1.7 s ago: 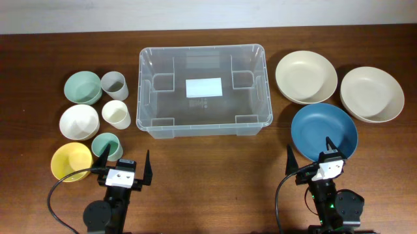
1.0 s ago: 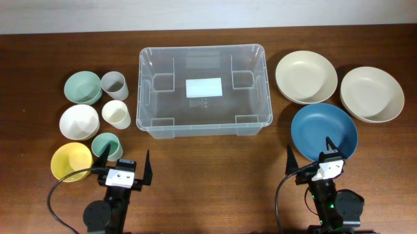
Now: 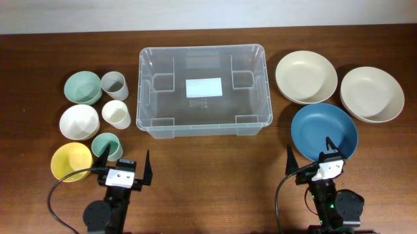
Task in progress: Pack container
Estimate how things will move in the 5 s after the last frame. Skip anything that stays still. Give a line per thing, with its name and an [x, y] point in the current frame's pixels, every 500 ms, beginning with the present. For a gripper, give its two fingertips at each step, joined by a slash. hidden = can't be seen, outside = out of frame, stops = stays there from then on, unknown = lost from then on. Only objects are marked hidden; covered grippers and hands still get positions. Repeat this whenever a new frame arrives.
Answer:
robot's right gripper: [289, 145]/[323, 139] [289, 145]/[323, 139] [289, 145]/[323, 139] [286, 146]/[319, 139] [326, 143]/[365, 152] [340, 136]/[372, 160] [359, 145]/[382, 176] [352, 140]/[375, 168] [334, 143]/[357, 166] [328, 145]/[350, 166] [335, 152]/[341, 158]

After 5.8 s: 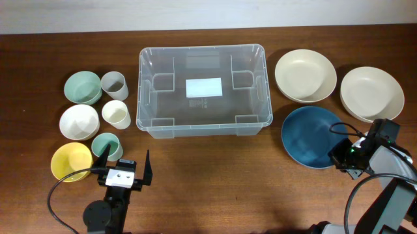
blue plate: [315, 137] [311, 139] [309, 140] [309, 140] [309, 140] [309, 138] [309, 134] [319, 122] [322, 81] [243, 70] [199, 64]
robot's right gripper: [332, 160]/[333, 160] [342, 158]/[342, 158] [349, 147]/[366, 166] [329, 153]/[343, 171] [319, 147]/[334, 165] [325, 153]/[325, 154] [325, 155]/[325, 155] [334, 145]/[334, 145] [342, 101]/[342, 101] [250, 83]/[250, 83] [227, 76]/[227, 76]

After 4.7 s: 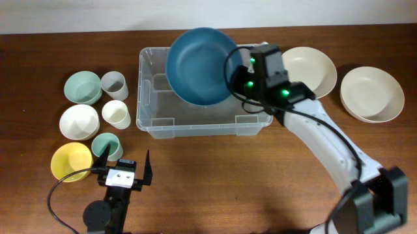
blue plate: [204, 66] [195, 71] [186, 85] [186, 89] [186, 93] [185, 95] stops
robot's right gripper: [231, 76]/[231, 76] [219, 85]/[219, 85] [213, 95]/[213, 95] [213, 100]/[213, 100] [210, 101]/[211, 101] [208, 101]/[210, 102] [206, 102]/[209, 103] [197, 101]/[216, 110] [218, 72]/[240, 82] [360, 45]/[382, 74] [380, 95]/[391, 126]

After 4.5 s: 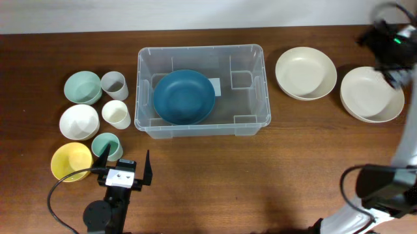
cream plate: [372, 94] [372, 94] [372, 94] [370, 95] [368, 95] [379, 76] [399, 43] [280, 62] [184, 79] [182, 88] [183, 93]
robot's right gripper: [360, 45]/[382, 74] [380, 95]/[391, 126] [369, 108]/[379, 136] [368, 109]/[376, 132] [372, 118]/[373, 120] [402, 127]/[402, 127] [391, 68]/[391, 68] [241, 67]/[241, 67] [212, 87]/[212, 87] [210, 94]/[210, 94] [206, 96]/[209, 97]

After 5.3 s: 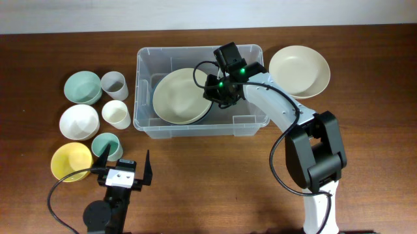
robot's right gripper: [205, 96]/[210, 98] [209, 98]/[209, 98] [206, 98]/[211, 99] [208, 98]/[208, 98] [207, 96]/[209, 97] [204, 96]/[212, 99] [208, 89]/[212, 91] [211, 85]/[211, 85] [206, 88]/[206, 88] [207, 89]/[207, 89] [207, 92]/[207, 92]

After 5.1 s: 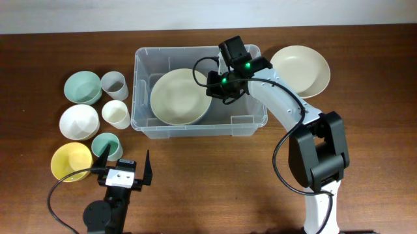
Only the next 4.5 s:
cream plate: [300, 72] [300, 72] [300, 72] [300, 72] [300, 72] [300, 72] [300, 72] [300, 72] [296, 72] [291, 72]
robot's right gripper: [208, 93]/[208, 93] [210, 93]/[210, 93] [212, 92]/[212, 92] [210, 71]/[225, 73] [312, 38]/[338, 60] [302, 72]/[324, 92] [299, 81]/[319, 102] [298, 81]/[317, 101] [297, 87]/[313, 103] [307, 92]/[307, 92]

